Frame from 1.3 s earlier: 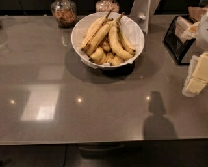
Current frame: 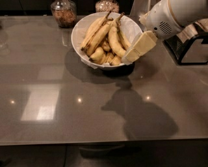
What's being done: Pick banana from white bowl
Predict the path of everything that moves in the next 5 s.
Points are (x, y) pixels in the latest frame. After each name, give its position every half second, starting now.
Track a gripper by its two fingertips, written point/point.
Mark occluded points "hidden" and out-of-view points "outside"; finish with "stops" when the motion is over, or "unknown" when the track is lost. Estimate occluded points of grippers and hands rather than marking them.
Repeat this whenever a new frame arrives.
curved yellow banana: (117, 40) (117, 40) (117, 40) (117, 40) (117, 40) (117, 40) (117, 40) (117, 40) (117, 38) (117, 36) (117, 33)
robot gripper: (125, 63)/(124, 59) (123, 61)/(123, 56) (114, 56)/(117, 49) (105, 50)/(113, 40) (103, 45)/(115, 31) (103, 46)/(117, 34) (105, 49)/(120, 37) (108, 50)/(118, 41) (110, 48)/(118, 40) (110, 45)/(118, 37) (111, 42)/(119, 34)

